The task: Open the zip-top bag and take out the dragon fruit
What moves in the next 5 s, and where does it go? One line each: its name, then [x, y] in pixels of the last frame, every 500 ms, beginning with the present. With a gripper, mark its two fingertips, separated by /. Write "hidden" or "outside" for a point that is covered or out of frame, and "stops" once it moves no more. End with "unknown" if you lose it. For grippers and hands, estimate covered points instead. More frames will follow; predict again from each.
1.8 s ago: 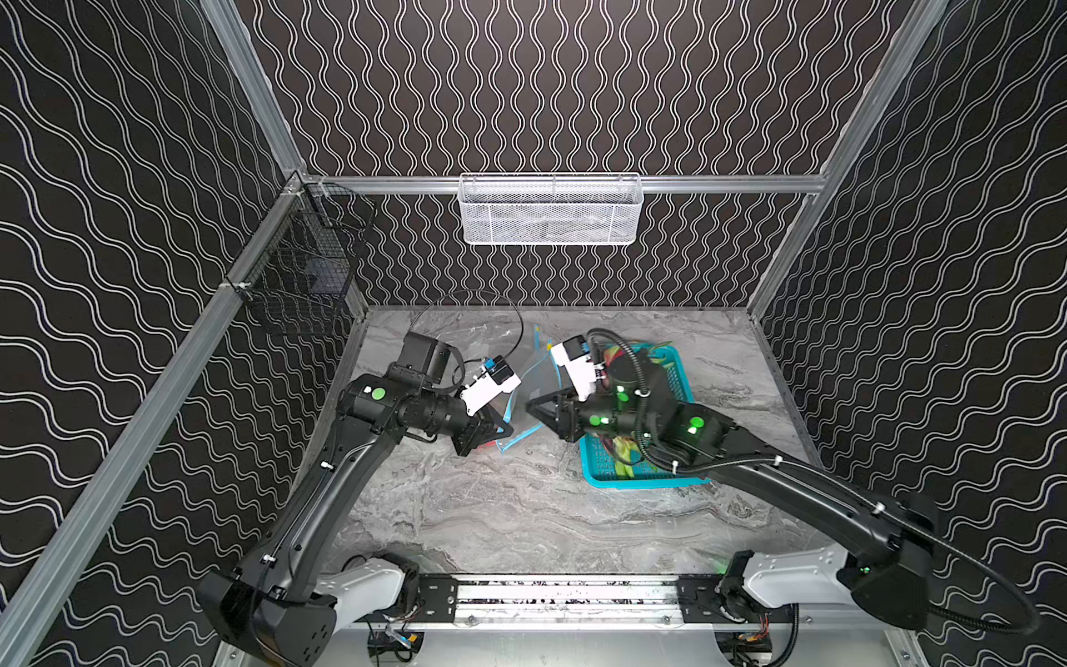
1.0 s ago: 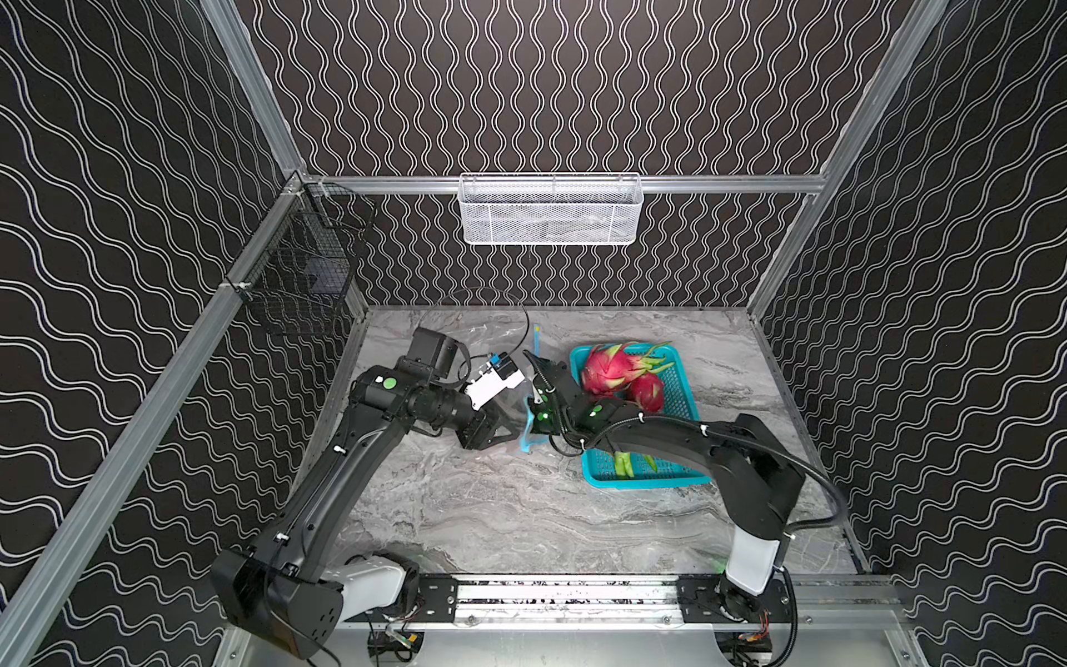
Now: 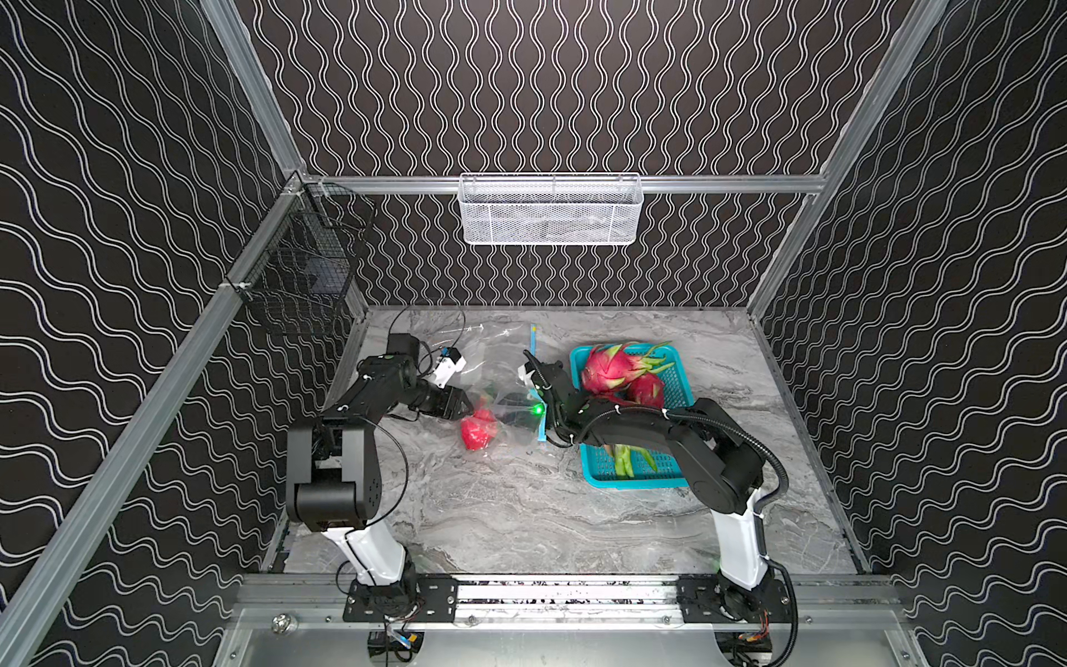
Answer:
clear zip-top bag with blue seal: [499, 415] [500, 410] [497, 424] [494, 437] [491, 442] [488, 434] [489, 431] [492, 434] [490, 435] [492, 430] [495, 427]
robot's left gripper: [456, 408]/[472, 411] [469, 406]/[470, 406] [461, 418]/[461, 419] [462, 427]/[463, 427] [464, 425]/[464, 426] [450, 428]/[451, 429] [448, 420]/[448, 420] [452, 414]/[452, 414] [452, 417]/[452, 417] [439, 408]/[457, 418] [450, 395]/[467, 402]
robot's right gripper: [491, 411]/[506, 416] [486, 404]/[500, 410] [474, 398]/[488, 404] [478, 419]/[480, 420] [503, 427]/[504, 427] [519, 424]/[519, 424] [501, 408]/[509, 404] [510, 436]/[515, 434] [493, 423]/[498, 423] [504, 418]/[509, 419] [533, 417]/[533, 417]

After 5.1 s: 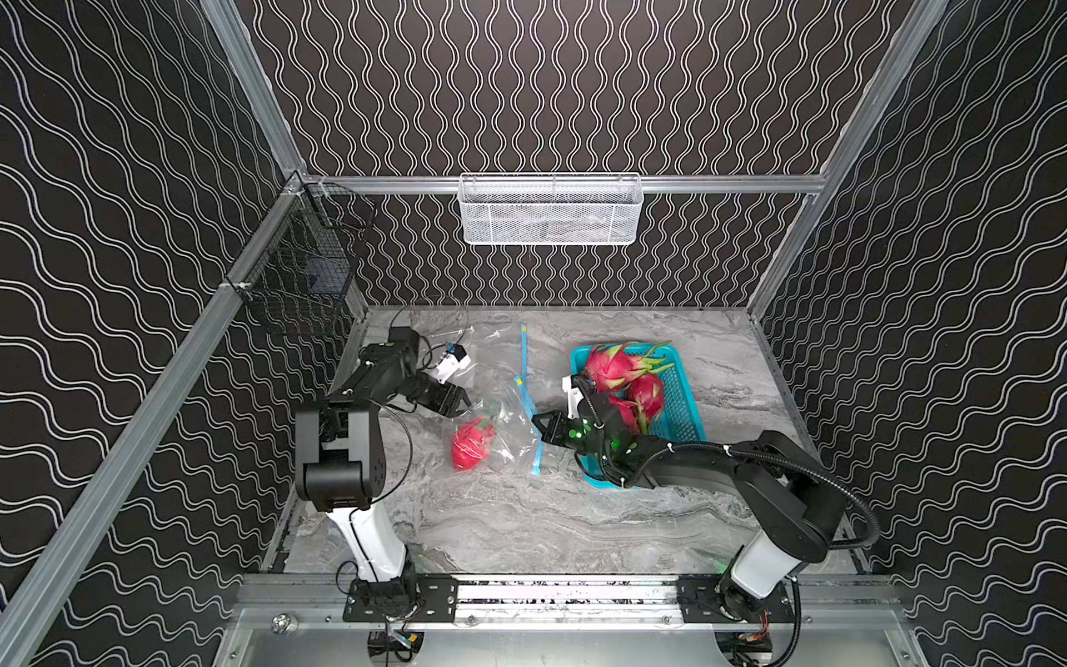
pink dragon fruit: [473, 444] [471, 444] [469, 445] [462, 449] [464, 454] [458, 453] [453, 452] [451, 453] [449, 452] [460, 448] [482, 443]
clear zip-top bag with blue seal: [495, 427] [493, 427] [492, 427] [483, 442] [485, 442] [482, 443] [479, 443] [474, 442] [470, 439] [478, 435] [494, 432]
robot's left gripper: [455, 403]/[471, 410] [466, 413]/[467, 413] [468, 411]/[468, 411] [472, 411]/[472, 411] [479, 413]/[479, 414] [479, 415]/[479, 415] [459, 407]/[473, 414] [447, 429]/[458, 431] [459, 422]/[459, 422] [464, 421]/[465, 421] [454, 403]/[454, 403]
robot's right gripper: [533, 418]/[534, 418] [550, 394]/[553, 396] [516, 410]/[518, 410] [480, 429]/[488, 432] [476, 429]/[481, 432] [483, 438]/[495, 443] [478, 424]/[487, 431] [470, 430]/[478, 438] [457, 428]/[465, 439] [462, 423]/[463, 425] [486, 410]/[486, 410]

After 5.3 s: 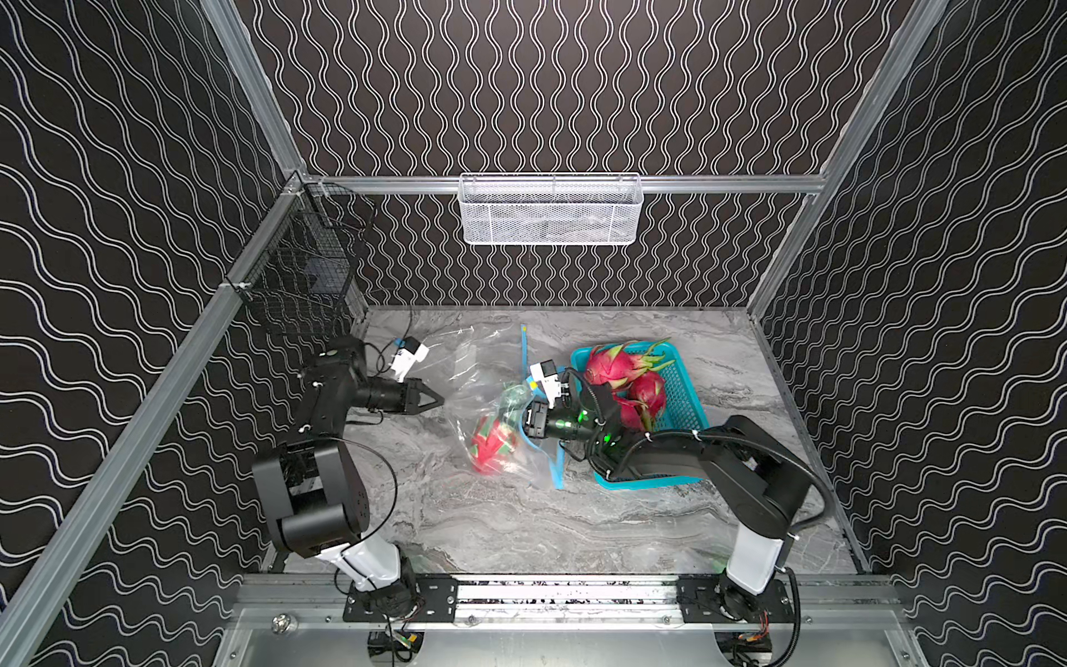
pink dragon fruit: [495, 439] [514, 449] [509, 453] [505, 457] [496, 458] [488, 454] [487, 449] [497, 440] [523, 410] [562, 372] [607, 362]
clear zip-top bag with blue seal: [504, 430] [521, 434] [522, 436] [520, 442] [515, 450] [506, 449] [502, 447] [485, 432] [490, 417] [493, 419] [472, 409]
robot's left gripper: [439, 401]/[440, 401] [430, 397]/[442, 401] [481, 406]/[484, 410] [479, 417]/[479, 418] [472, 424]/[472, 424] [467, 421]/[467, 421] [466, 413]/[466, 413] [424, 397]/[424, 398] [424, 422]/[424, 422] [412, 433]/[412, 433] [401, 393]/[401, 393]
robot's right gripper: [498, 413]/[499, 414] [505, 414]/[505, 414] [500, 424]/[500, 424] [502, 442]/[507, 438] [502, 466]/[508, 454] [490, 454]/[495, 446] [495, 445]/[495, 444] [510, 444]/[510, 444] [541, 406]/[541, 405] [573, 375]/[574, 375] [616, 358]/[617, 358]

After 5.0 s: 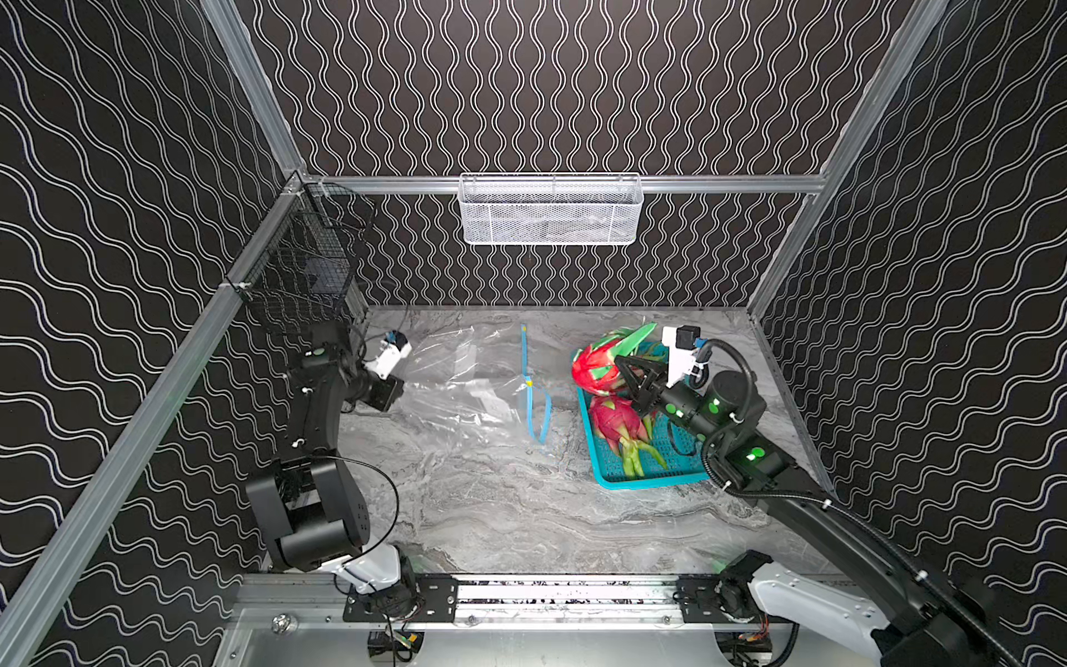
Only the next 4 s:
pink dragon fruit: [607, 362] [656, 420] [671, 440] stops
clear zip-top bag with blue seal: [472, 409] [492, 389] [503, 416] [501, 461] [500, 470] [504, 472] stops
robot's left gripper: [401, 393]/[401, 393] [422, 364]/[444, 372] [387, 329]/[423, 340] [415, 392]/[447, 396] [418, 414]/[451, 417] [422, 406]/[458, 413] [424, 395]/[461, 402] stops
robot's right gripper: [616, 358]/[617, 358] [664, 409]/[665, 409] [640, 392]/[678, 390] [689, 356]/[736, 362] [713, 409]/[755, 424] [707, 400]/[748, 409] [693, 388]/[732, 392] stops

